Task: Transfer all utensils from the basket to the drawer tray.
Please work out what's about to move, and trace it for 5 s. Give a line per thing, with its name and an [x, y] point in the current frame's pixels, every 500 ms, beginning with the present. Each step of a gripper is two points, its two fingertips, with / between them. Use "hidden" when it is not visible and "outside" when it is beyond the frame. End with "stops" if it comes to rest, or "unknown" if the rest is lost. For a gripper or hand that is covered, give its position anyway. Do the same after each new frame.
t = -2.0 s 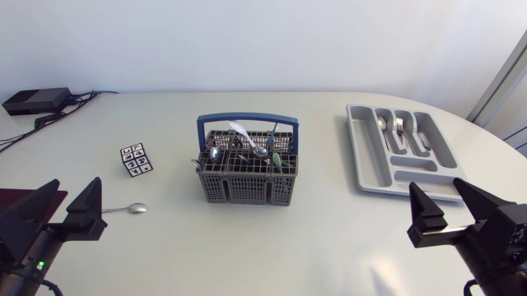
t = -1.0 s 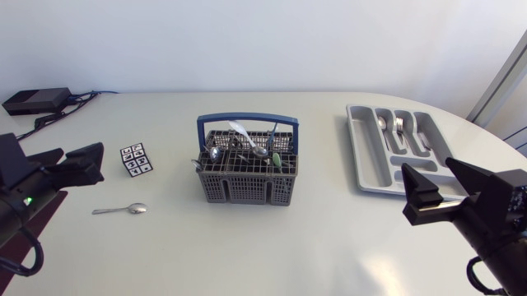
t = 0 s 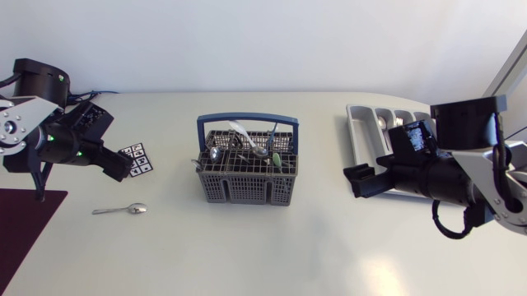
small metal spoon: [121, 210] [121, 210] [121, 210] [121, 210] [124, 210] [129, 209] [154, 186] [193, 150] [231, 113] [269, 95] [278, 95]
robot's left gripper: [102, 145]/[134, 164] [114, 166]/[126, 193] [124, 199]/[124, 221] [127, 206]/[125, 215] [128, 207]/[126, 211] [135, 204]/[134, 209] [141, 197]/[141, 198] [183, 155]/[183, 156] [239, 104]/[240, 105] [275, 85]/[276, 85] [284, 85]/[285, 85]
robot's right gripper: [342, 173]/[377, 163] [328, 204]/[355, 184] [323, 213]/[348, 190] [322, 213]/[347, 191] [323, 214]/[347, 191] [323, 215]/[348, 192] [327, 213]/[352, 189] [319, 206]/[345, 178] [278, 180]/[306, 151] [265, 127]/[291, 115] [272, 108]/[288, 104]

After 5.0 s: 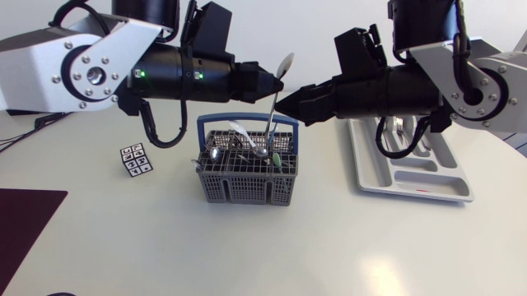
small metal spoon: [278, 95] [277, 93] [282, 98] [288, 99] [314, 105] [377, 123] [425, 165] [424, 180] [423, 188] stops
robot's left gripper: [284, 85]/[285, 85] [283, 82]/[284, 82] [291, 88]/[291, 88] [291, 87]/[292, 87] [258, 94]/[288, 107] [168, 80]/[197, 109] [165, 126]/[184, 159] [161, 149]/[171, 187] [164, 152]/[169, 194] [184, 137]/[185, 180] [197, 144]/[188, 177]
robot's right gripper: [272, 108]/[288, 104] [268, 112]/[287, 107] [267, 109]/[280, 105] [275, 105]/[277, 105] [301, 116]/[301, 116] [374, 130]/[374, 130] [422, 170]/[422, 170] [426, 189]/[427, 185] [428, 190]/[438, 166] [400, 192]/[412, 161] [365, 197]/[377, 161]

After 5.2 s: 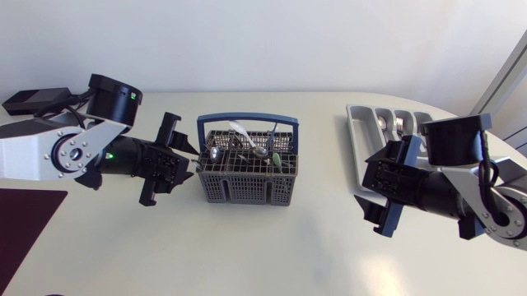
small metal spoon: [205, 174] [205, 173] [204, 169] [202, 162] [196, 150] [201, 145] [225, 153] [241, 157] [244, 156] [248, 155] [293, 158]
robot's left gripper: [201, 146]/[191, 178] [204, 147]/[194, 179] [204, 142]/[195, 174] [196, 124]/[187, 160] [183, 114]/[175, 154] [179, 116]/[180, 117] [199, 125]/[200, 125] [219, 143]/[219, 144] [220, 145]/[220, 146] [220, 145]/[221, 146] [196, 111]/[197, 111]
robot's right gripper: [355, 199]/[367, 163] [349, 203]/[360, 168] [348, 203]/[359, 168] [333, 208]/[345, 171] [303, 206]/[316, 166] [276, 192]/[296, 153] [244, 184]/[265, 148] [236, 166]/[251, 143] [240, 160]/[245, 151] [244, 163]/[244, 162] [289, 160]/[289, 160]

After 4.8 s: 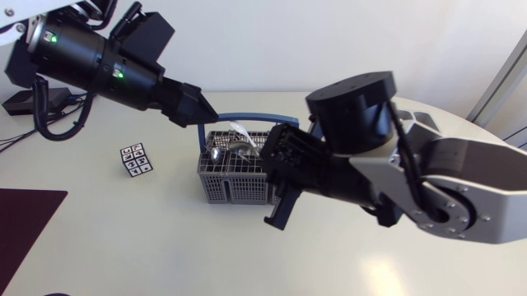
small metal spoon: [259, 155] [352, 164] [411, 178] [421, 183] [424, 186] stops
green plastic spoon: hidden [278, 170] [278, 170] [278, 170] [278, 170] [278, 170] [278, 170] [278, 170] [278, 170] [282, 168] [294, 154]
robot's left gripper: [205, 114]/[206, 114] [200, 134]/[200, 134] [204, 150]/[204, 150] [209, 156]/[209, 157] [228, 160]/[228, 161] [219, 164]/[219, 164] [210, 162]/[228, 184] stops
robot's right gripper: [260, 165]/[260, 164] [345, 173]/[345, 173] [405, 185]/[405, 185] [419, 185]/[419, 184] [423, 189]/[428, 173] [368, 158]/[381, 137] [289, 162]/[306, 149] [273, 159]/[285, 152] [273, 155]/[278, 153] [273, 156]/[274, 156] [272, 149]/[272, 149]

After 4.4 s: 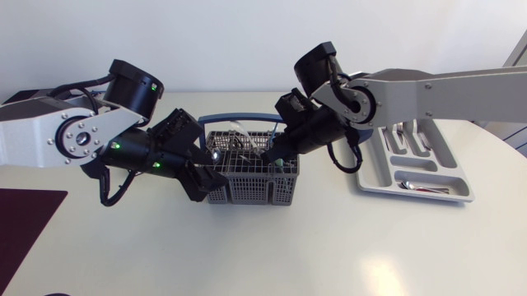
green plastic spoon: [279, 170] [291, 157] [304, 143] [316, 130] [393, 157] [439, 177] [436, 188] stops
robot's left gripper: [212, 161]/[229, 184] [212, 163]/[229, 186] [218, 166]/[234, 190] [222, 170]/[237, 196] [223, 171]/[238, 198] [223, 173]/[238, 201] [225, 174]/[239, 203] [224, 175]/[239, 204] [225, 179]/[239, 209] [225, 183]/[238, 213] [224, 185]/[236, 216]
robot's right gripper: [274, 156]/[275, 155] [272, 151]/[272, 151] [277, 138]/[277, 138] [316, 109]/[316, 109] [419, 137]/[419, 137] [437, 165]/[437, 165] [416, 176]/[432, 172] [359, 146]/[387, 131] [280, 168]/[297, 143] [260, 169]/[271, 152] [256, 162]/[264, 150]

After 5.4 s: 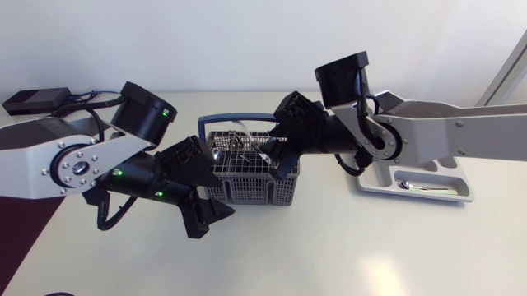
grey cutlery basket with blue handle: [249, 163] [249, 163] [249, 163] [247, 165] [243, 166] [239, 163] stops
shiny metal spoon: [263, 159] [262, 157] [261, 157] [261, 160] [257, 162] [253, 160] stops
robot's left gripper: [222, 185]/[235, 215] [222, 184]/[235, 215] [223, 185]/[235, 215] [223, 186]/[235, 216] [224, 188]/[236, 218] [225, 191]/[237, 220] [224, 186]/[237, 214] [223, 180]/[236, 207] [219, 172]/[233, 197] stops
robot's right gripper: [259, 150]/[270, 135] [258, 157]/[271, 140] [255, 157]/[263, 146] [255, 151]/[256, 150] [254, 153]/[255, 152] [250, 154]/[250, 153] [244, 150]/[244, 149] [243, 151]/[244, 150] [249, 171]/[262, 152] [253, 172]/[270, 146] [253, 164]/[267, 146]

